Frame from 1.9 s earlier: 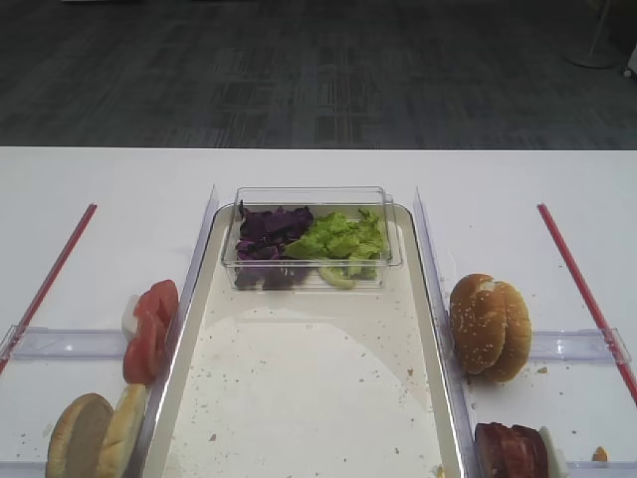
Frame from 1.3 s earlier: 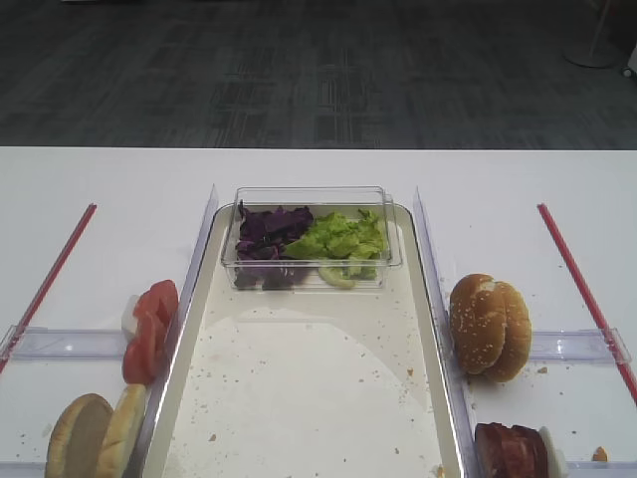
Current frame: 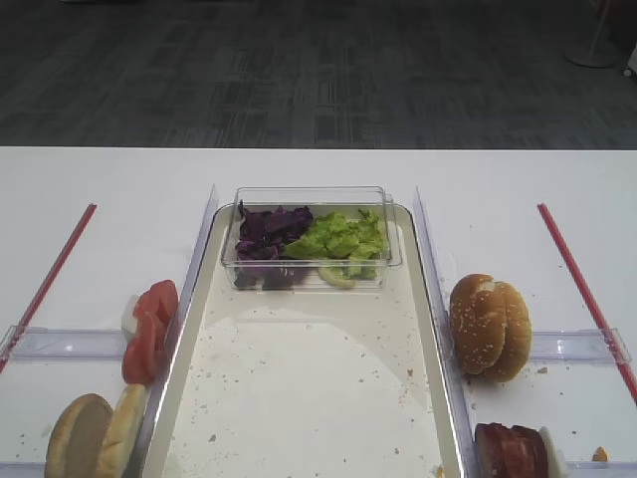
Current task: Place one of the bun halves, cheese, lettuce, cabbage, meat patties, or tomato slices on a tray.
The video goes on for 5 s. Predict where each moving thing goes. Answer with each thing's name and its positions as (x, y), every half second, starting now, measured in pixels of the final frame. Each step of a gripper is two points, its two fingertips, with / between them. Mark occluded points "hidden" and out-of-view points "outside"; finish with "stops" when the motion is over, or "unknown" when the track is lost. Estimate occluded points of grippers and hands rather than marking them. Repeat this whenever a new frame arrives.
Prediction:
robot's left gripper: outside outside outside outside/(46, 407) (13, 461)/(100, 466) (44, 457)/(127, 461) (94, 429)/(163, 432) (108, 438)/(174, 442) (113, 437)/(171, 440) (115, 435)/(164, 438) (114, 432)/(155, 436)

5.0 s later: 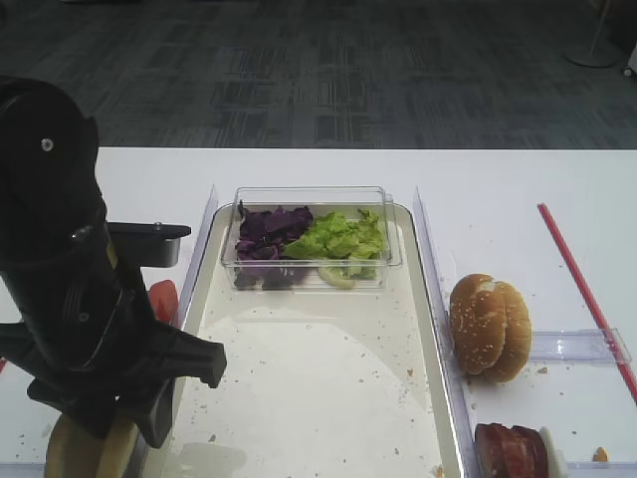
plain bun half: (120, 436) (117, 437) (114, 438) (112, 435) (117, 416) (154, 391) (224, 401) (261, 399) (277, 388) (293, 378) (301, 381)
robot's left gripper: (115, 432)/(155, 436) (109, 427)/(141, 430) (116, 427)/(130, 429) (112, 429)/(122, 430) (115, 405)/(125, 406) (127, 354)/(137, 355) (215, 349)/(223, 350) (283, 354)/(290, 355) (286, 317)/(291, 315) (287, 346)/(292, 344) (295, 356)/(300, 354)

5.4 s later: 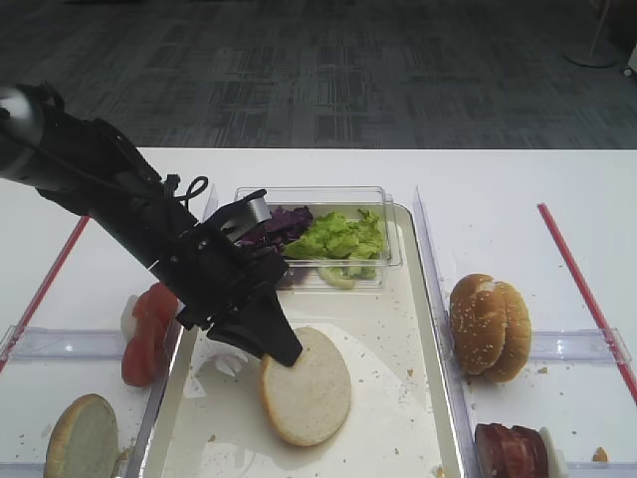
robot's left gripper: (291, 362)/(296, 360) (276, 351)/(285, 347) (265, 346)/(284, 338) (275, 318)/(295, 310) (253, 221)/(277, 215) (176, 204)/(204, 206) (136, 202)/(167, 208) (73, 192)/(117, 197) (16, 189)/(63, 190) (9, 182)/(55, 183) outside/(19, 107)

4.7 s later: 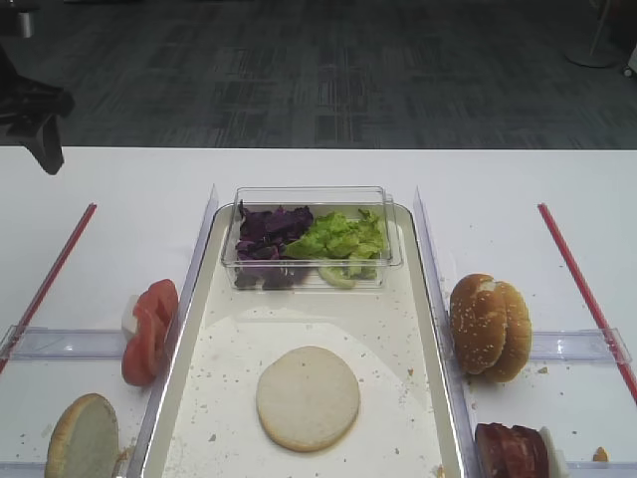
robot's left gripper: outside/(46, 162) outside outside outside stops

